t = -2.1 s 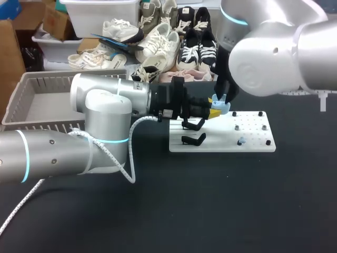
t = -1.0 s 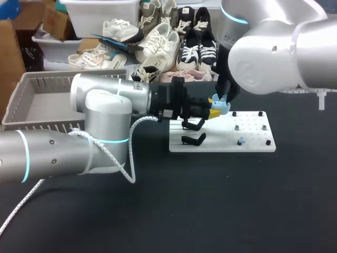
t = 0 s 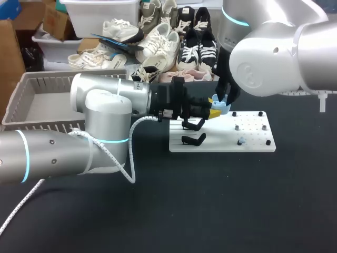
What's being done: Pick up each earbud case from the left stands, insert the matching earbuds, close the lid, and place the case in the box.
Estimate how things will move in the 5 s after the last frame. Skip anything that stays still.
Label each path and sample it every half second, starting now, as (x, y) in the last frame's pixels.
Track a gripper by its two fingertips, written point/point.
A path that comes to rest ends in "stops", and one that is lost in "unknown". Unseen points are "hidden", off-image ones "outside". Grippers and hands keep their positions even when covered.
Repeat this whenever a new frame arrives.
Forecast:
robot's right gripper: (224, 101)/(229, 103) (225, 102)/(229, 104) (223, 102)/(230, 106) (220, 102)/(231, 108) (229, 112)/(242, 119) (230, 131)/(244, 139) (233, 133)/(246, 140) (231, 136)/(247, 142) (237, 138)/(251, 145) (238, 138)/(252, 145) (235, 138)/(248, 144)

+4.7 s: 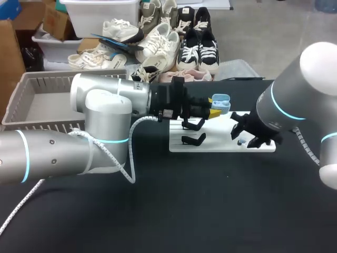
light blue earbud: (242, 140) (242, 140) (242, 140) (242, 140) (242, 140) (243, 139) (243, 137) (242, 133) (236, 124) (229, 115) (223, 107)
robot's right gripper: (236, 138)/(249, 144) (236, 137)/(248, 144) (238, 137)/(248, 143) (239, 139)/(247, 143) (240, 140)/(245, 143) (241, 140)/(245, 142) (239, 136)/(244, 138) (246, 135)/(251, 136) (255, 133)/(261, 134) (239, 121)/(244, 121) (220, 103)/(226, 103)

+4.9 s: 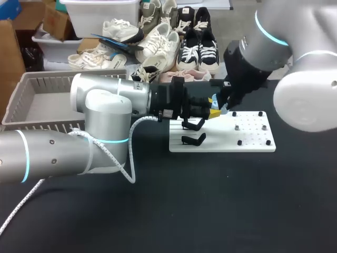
light blue earbud: (224, 108) (221, 102) (220, 100) (220, 101) (220, 100) (219, 100) (218, 101) stops
robot's right gripper: (222, 106)/(227, 106) (219, 99)/(224, 99) (218, 100)/(223, 100) (218, 100)/(223, 100) (219, 98)/(223, 99) (217, 98)/(222, 98) (216, 99)/(221, 99) (217, 100)/(221, 100) (216, 102)/(221, 102) (215, 103)/(221, 103) (213, 102)/(222, 103)

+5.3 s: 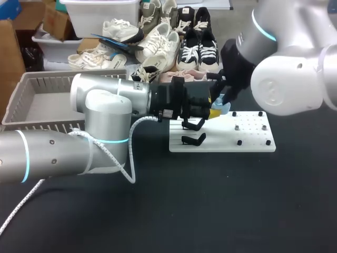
light blue earbud case: (221, 104) (221, 104) (221, 104) (221, 104) (221, 104) (221, 104) (221, 104) (221, 105) (217, 104) (196, 96) (155, 88)
robot's left gripper: (219, 106)/(220, 112) (219, 106)/(220, 112) (219, 106)/(220, 112) (219, 106)/(220, 112) (219, 106)/(220, 112) (219, 106)/(220, 112) (219, 106)/(220, 112) (219, 106)/(220, 112) (219, 106)/(220, 112) (202, 98)/(203, 104) (153, 87)/(156, 93)
robot's right gripper: (214, 101)/(223, 101) (217, 97)/(227, 98) (226, 106)/(226, 106) (221, 105)/(221, 105) (222, 95)/(222, 95) (223, 84)/(235, 86) (225, 89)/(237, 91) (225, 93)/(237, 96) (225, 95)/(237, 98) (244, 96)/(257, 100) (249, 109)/(263, 114)

